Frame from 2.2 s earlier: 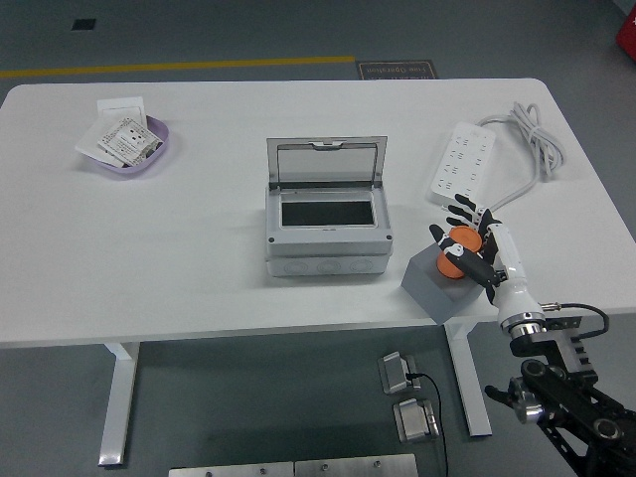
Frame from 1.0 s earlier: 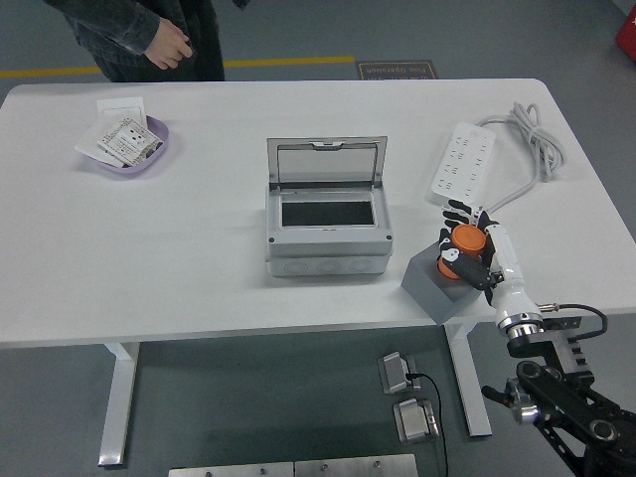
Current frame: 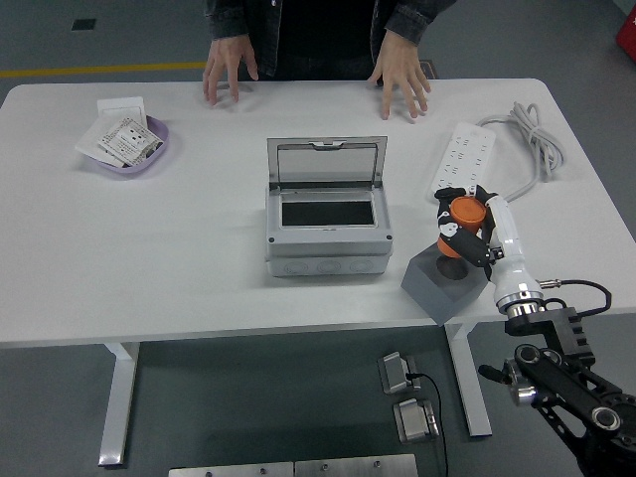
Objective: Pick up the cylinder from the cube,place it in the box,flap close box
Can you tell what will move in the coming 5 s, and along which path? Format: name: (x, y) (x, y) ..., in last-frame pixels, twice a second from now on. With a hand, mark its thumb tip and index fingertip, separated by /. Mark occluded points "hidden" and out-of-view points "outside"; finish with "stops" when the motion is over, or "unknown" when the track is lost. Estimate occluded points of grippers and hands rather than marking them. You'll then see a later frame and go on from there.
orange cylinder: (461, 227) (421, 193) (369, 181) (334, 188) (335, 202) (334, 200) (335, 208) (336, 211) hidden hidden hidden
white and black robot hand: (442, 216)/(437, 195) (398, 187)/(390, 168) (341, 186)/(332, 169) (306, 201)/(296, 185) (308, 215)/(297, 202) (304, 211)/(296, 195) (293, 217)/(294, 190) (285, 213)/(301, 185) (288, 172)/(306, 147) (291, 121)/(312, 100) (305, 137)/(327, 121)
human hand on the left: (255, 78)/(236, 100) (255, 97)/(231, 132) (256, 97)/(231, 133) (256, 97)/(230, 133) (256, 97)/(230, 133) (255, 97)/(230, 133) (254, 97)/(230, 133) (267, 101)/(251, 130) (294, 117)/(293, 143) (303, 135)/(304, 170) (301, 136)/(302, 171)
human hand on the right: (370, 83)/(386, 117) (365, 91)/(392, 127) (365, 91)/(393, 127) (365, 91)/(393, 127) (365, 91)/(393, 127) (365, 91)/(393, 127) (365, 91)/(393, 127) (356, 97)/(376, 125) (338, 119)/(346, 143) (330, 137)/(339, 175) (331, 137)/(339, 175)

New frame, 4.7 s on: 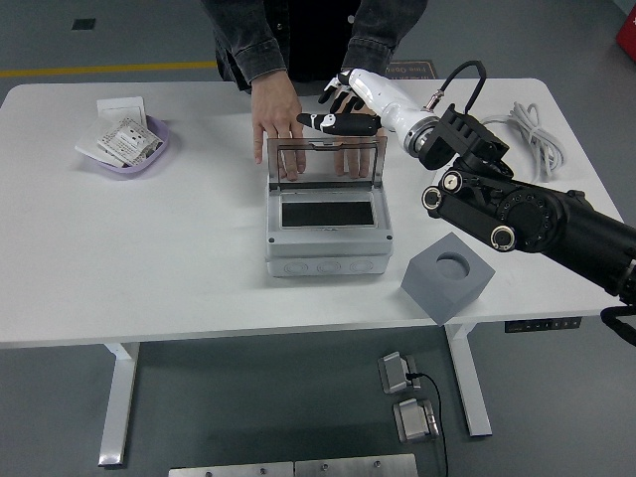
transparent hinged box lid: (327, 162) (327, 163) (327, 177) (328, 197) (329, 210) stops
white and black robot hand: (298, 118)/(320, 100) (310, 150)/(331, 134) (304, 176)/(322, 154) (315, 191)/(331, 170) (338, 179)/(354, 160) (397, 129)/(411, 113) (546, 85)/(539, 83) (593, 76)/(577, 80) (601, 80)/(584, 83) (599, 85)/(580, 88) (572, 97)/(553, 99)
human hand on the left: (302, 135)/(302, 172) (301, 136)/(302, 170) (301, 136)/(304, 169) (288, 98)/(290, 125) (246, 68)/(243, 85) outside outside outside outside outside outside

